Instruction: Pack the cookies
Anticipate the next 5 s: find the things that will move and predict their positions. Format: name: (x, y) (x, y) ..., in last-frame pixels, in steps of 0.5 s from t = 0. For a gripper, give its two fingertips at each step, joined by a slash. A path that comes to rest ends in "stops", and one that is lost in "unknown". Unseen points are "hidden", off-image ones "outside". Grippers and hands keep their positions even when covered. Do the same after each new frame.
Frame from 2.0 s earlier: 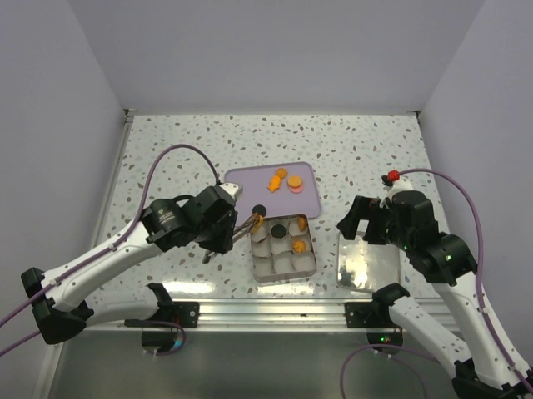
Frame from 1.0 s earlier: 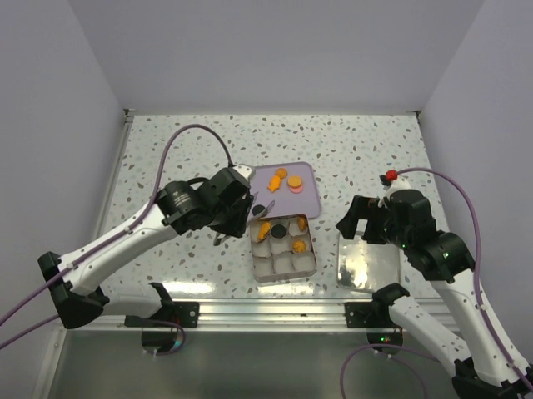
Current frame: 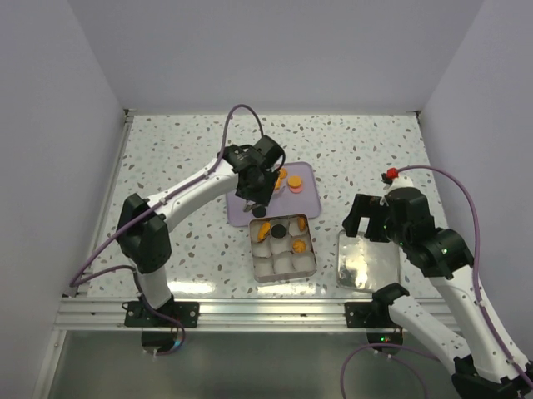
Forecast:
metal tongs: (264, 195) (264, 191) (262, 187) (259, 195) (260, 243) (256, 248) (254, 250) (253, 249) (253, 241) (261, 230) (269, 204)
orange fish-shaped cookie: (276, 183) (277, 180) (275, 177) (281, 179) (287, 231) (281, 237) (278, 240) (277, 239) (280, 246) stops
robot's left gripper: (250, 199)/(265, 204) (253, 198)/(263, 201) (254, 191)/(263, 193) (244, 202)/(253, 205) (247, 250)/(255, 255) (243, 254)/(251, 259) (241, 254)/(249, 259) (239, 253)/(249, 259) (242, 245)/(254, 253) (244, 235)/(256, 242) (257, 207)/(269, 213)

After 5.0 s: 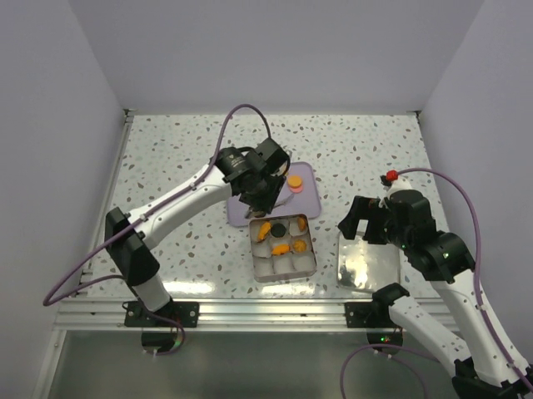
metal tongs: (270, 202) (279, 190) (281, 185) (281, 180) (282, 174) (281, 168) (255, 199) (241, 244) (231, 258) (233, 254) (232, 247)
round orange sandwich cookie: (294, 181) (294, 181) (296, 179) (297, 173) (298, 166) (298, 158) (281, 186) (273, 236) (262, 249) stops
round pink cookie: (297, 188) (297, 188) (297, 183) (297, 181) (298, 178) stops
robot's left gripper: (257, 206)/(270, 211) (266, 196)/(278, 201) (269, 192)/(281, 197) (270, 185)/(283, 189) (272, 184)/(282, 187) (268, 174)/(278, 177) (238, 206)/(248, 209) (223, 252)/(232, 256) (213, 265)/(223, 268) (215, 260)/(225, 263) (214, 252)/(227, 256)

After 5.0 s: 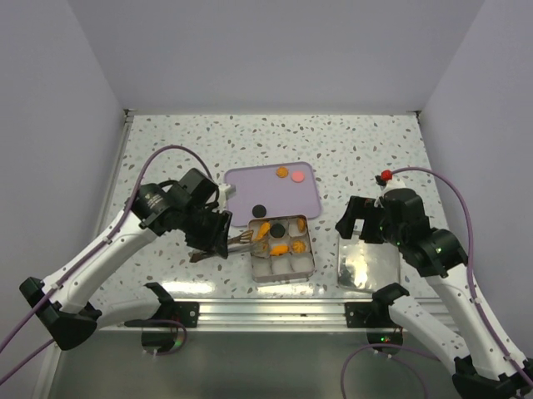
metal tongs: (232, 247) (233, 239) (248, 210) (264, 177) (269, 175) (269, 172) (273, 165) (272, 221) (275, 252) (272, 259) (276, 249)
thin round orange cookie: (282, 172) (282, 172) (282, 172) (282, 172) (282, 169) (280, 167) (292, 156) (301, 214) (308, 246) (303, 256) (302, 261)
robot's left gripper: (214, 252)/(227, 256) (215, 246)/(229, 250) (230, 215)/(245, 219) (252, 183)/(266, 187) (258, 180)/(270, 184) (260, 179)/(269, 182) (259, 172)/(269, 175) (257, 235)/(265, 240) (261, 260)/(269, 266) (258, 262)/(266, 269) (257, 262)/(267, 270)
robot's right gripper: (337, 225)/(367, 227) (337, 226)/(366, 228) (337, 226)/(366, 228) (335, 226)/(365, 228) (336, 224)/(367, 227) (337, 224)/(367, 226) (336, 222)/(367, 224) (339, 212)/(370, 214) (342, 218)/(373, 221) stops

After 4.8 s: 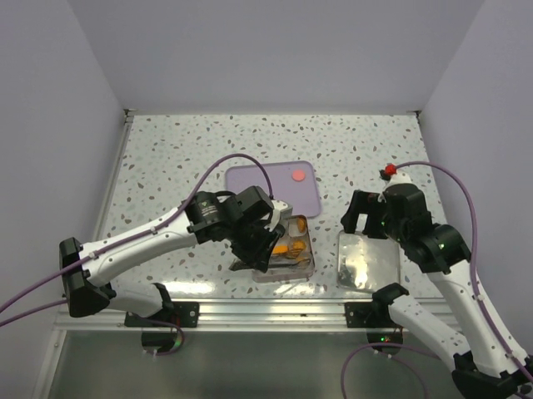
metal tongs: (273, 259) (283, 228) (280, 200) (279, 185) (283, 181) (284, 176) (277, 193) (260, 230) (251, 259) (250, 269) (251, 269)
round pink cookie: (298, 175) (298, 175) (298, 175) (298, 175) (297, 173) (297, 167) (293, 180) (284, 213) (281, 243) (278, 255) (272, 260)
robot's left gripper: (257, 262)/(267, 270) (263, 251)/(275, 259) (260, 196)/(275, 202) (264, 190)/(277, 195) (271, 185)/(285, 190) (273, 187)/(281, 190) (268, 178)/(277, 181) (245, 237)/(254, 241) (232, 271)/(240, 275) (235, 277)/(243, 281) (235, 276)/(245, 282)

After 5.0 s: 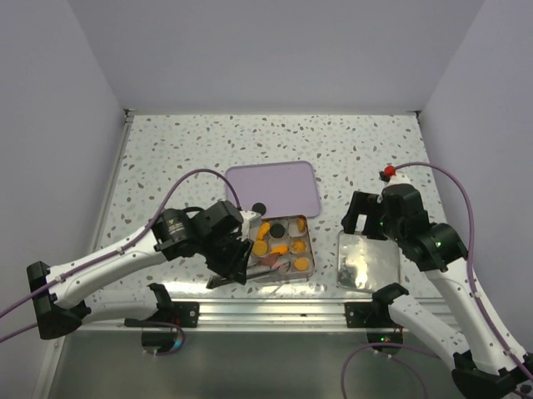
metal tongs: (252, 269) (262, 250) (258, 224) (252, 204) (252, 206) (251, 214) (249, 212) (245, 203) (236, 215) (235, 247) (235, 266)
round pink cookie: (272, 260) (279, 265) stops
round black cookie: (259, 209) (259, 209) (259, 209) (259, 209) (259, 209) hidden hidden (256, 188) (254, 203) (261, 238) (264, 259)
robot's left gripper: (234, 276)/(245, 281) (239, 263)/(251, 269) (233, 221)/(247, 225) (239, 207)/(254, 211) (240, 208)/(256, 212) (236, 218)/(252, 223) (235, 223)/(247, 226) (232, 215)/(243, 217) (223, 216)/(234, 218) (221, 262)/(230, 267) (217, 275)/(226, 280)

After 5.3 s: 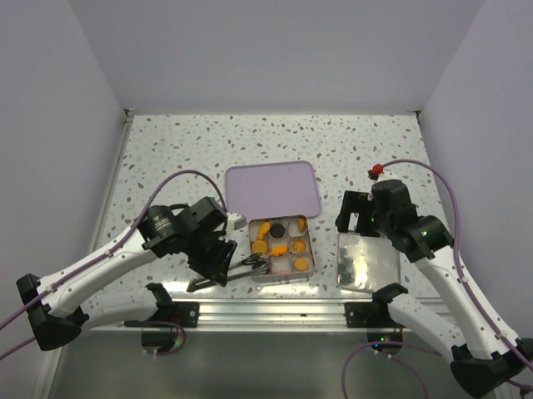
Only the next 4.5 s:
metal tongs: (233, 271) (243, 260) (242, 216) (226, 195) (211, 197) (196, 202) (189, 202) (187, 200) stops
lavender tray: (273, 192) (273, 192) (273, 192) (273, 192) (262, 190) (250, 187) (245, 186) stops
robot's left gripper: (215, 278)/(226, 284) (222, 263)/(237, 271) (222, 221)/(239, 225) (210, 204)/(225, 203) (191, 196)/(205, 192) (185, 218)/(199, 213) (185, 218)/(206, 207) (179, 210)/(203, 198) (167, 190)/(194, 180) (165, 188)/(193, 178)
robot's right gripper: (337, 221)/(368, 223) (337, 221)/(368, 223) (337, 221)/(368, 223) (338, 221)/(368, 223) (337, 221)/(368, 223) (338, 221)/(368, 223) (337, 222)/(368, 224) (327, 232)/(357, 234) (331, 248)/(343, 251) (338, 247)/(338, 248)

